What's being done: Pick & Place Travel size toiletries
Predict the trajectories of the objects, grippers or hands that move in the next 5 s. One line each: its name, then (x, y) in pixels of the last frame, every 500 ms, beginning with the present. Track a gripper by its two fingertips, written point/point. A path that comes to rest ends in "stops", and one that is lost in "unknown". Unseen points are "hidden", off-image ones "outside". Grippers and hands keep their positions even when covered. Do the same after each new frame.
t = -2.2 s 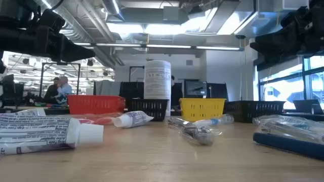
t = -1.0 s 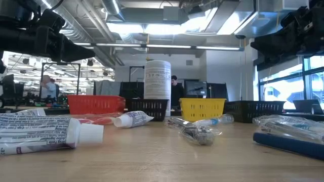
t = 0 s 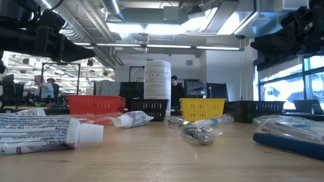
robot's left gripper: (95, 56)/(94, 55) (95, 56)/(94, 55) (95, 56)/(94, 55) (94, 54)/(93, 52) (94, 37)/(92, 33) (97, 20)/(93, 13) (92, 38)/(90, 31) (71, 57)/(70, 48) (33, 88)/(35, 81) (23, 113)/(27, 109) (21, 125)/(22, 124)
robot's right gripper: (255, 40)/(251, 44) (254, 40)/(251, 44) (255, 40)/(250, 45) (251, 33)/(248, 39) (248, 38)/(249, 42) (257, 4)/(252, 14) outside/(225, 8) (191, 7)/(188, 17) (177, 19)/(177, 26) stops

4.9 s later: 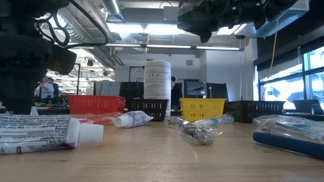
white toothpaste tube: (16, 115) (17, 111) (49, 85) (88, 80) hidden hidden hidden hidden hidden hidden hidden
robot's left gripper: (22, 124)/(24, 122) (23, 120)/(24, 120) (62, 89)/(63, 88) (103, 79)/(104, 78) (104, 102)/(105, 102) (104, 106)/(106, 107) (108, 95)/(111, 95) (106, 57)/(107, 55) (97, 54)/(97, 50) (93, 63)/(93, 60) (93, 81)/(95, 79)
robot's right gripper: (177, 20)/(177, 27) (177, 20)/(177, 27) (177, 20)/(177, 27) (177, 20)/(177, 27) (178, 23)/(177, 30) (178, 24)/(177, 30) (178, 25)/(178, 32) (179, 23)/(178, 30) (190, 12)/(187, 21) outside (205, 3)/(198, 14)

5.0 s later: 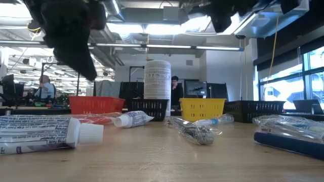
wrapped red toothbrush: (84, 120) (84, 120) (82, 120) (77, 119) (96, 99) (139, 76) (152, 89) (150, 103) stops
robot's left gripper: (93, 81)/(95, 79) (79, 116)/(83, 115) (79, 118)/(82, 118) (75, 128)/(76, 128) (98, 97)/(99, 97) (149, 73)/(150, 73) (155, 91)/(156, 91) (153, 105)/(155, 105) (152, 94)/(157, 94) (140, 71)/(143, 70) (123, 68)/(125, 66)
robot's right gripper: (205, 3)/(198, 14) (200, 23)/(192, 35) (199, 24)/(193, 35) (199, 24)/(193, 35) (199, 24)/(193, 35) (197, 27)/(193, 36) (200, 27)/(196, 35) (201, 28)/(197, 36) (202, 30)/(198, 38) (203, 40)/(198, 48) (194, 59)/(190, 67)

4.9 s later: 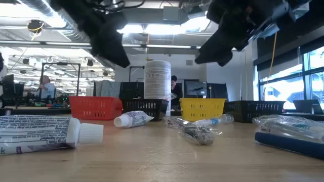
wrapped metal nail clipper: (180, 124) (180, 124) (180, 124) (180, 124) (181, 123) (182, 117) (185, 91) (188, 65) (193, 94) (197, 112) hidden
wrapped blue toothbrush: (213, 121) (213, 121) (213, 121) (213, 121) (217, 121) (219, 121) stops
robot's left gripper: (125, 67)/(128, 65) (116, 59)/(116, 57) (116, 38)/(114, 35) stops
robot's right gripper: (198, 54)/(194, 64) (178, 64)/(179, 74) (166, 97)/(172, 101) (172, 114)/(179, 116) (173, 127)/(181, 126) (175, 128)/(179, 128) (167, 98)/(169, 99) (184, 68)/(185, 69) (190, 97)/(191, 97) (192, 110)/(195, 109) (188, 101)/(192, 100)

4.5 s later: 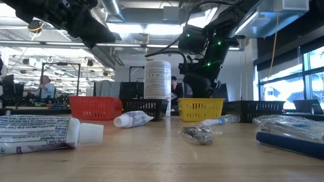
dark blue razor: (296, 146) (296, 146) (296, 146) (296, 146) (296, 146) (295, 146) (292, 146) (290, 147) (290, 146) (290, 145) (279, 137)
robot's right gripper: (192, 110)/(195, 109) (188, 101)/(192, 100) (194, 74)/(198, 76) (224, 61)/(231, 66) (278, 72)/(289, 84) (292, 127)/(304, 136) (281, 137)/(294, 143) (269, 115)/(276, 122) (271, 132)/(280, 138) (276, 144)/(281, 147) (247, 136)/(250, 138)

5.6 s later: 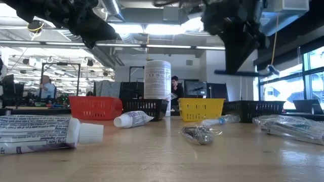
dark blue razor: (248, 73) (255, 84) (259, 91) hidden hidden hidden hidden hidden hidden hidden hidden
robot's left gripper: (117, 37)/(115, 32) (117, 36)/(115, 31) (117, 36)/(115, 31) (117, 36)/(115, 31) (117, 37)/(116, 32) (112, 51)/(112, 47) (110, 62)/(109, 57) (124, 75)/(124, 69) (142, 102)/(145, 98) (139, 107)/(143, 105) (129, 119)/(133, 119)
robot's right gripper: (230, 72)/(231, 72) (235, 71)/(236, 71) (240, 96)/(241, 96) (239, 107)/(242, 106) (228, 101)/(236, 99) (213, 80)/(217, 80) (225, 77)/(226, 79) (202, 48)/(202, 52) (201, 45)/(202, 49) (203, 42)/(203, 46) (204, 41)/(203, 46)

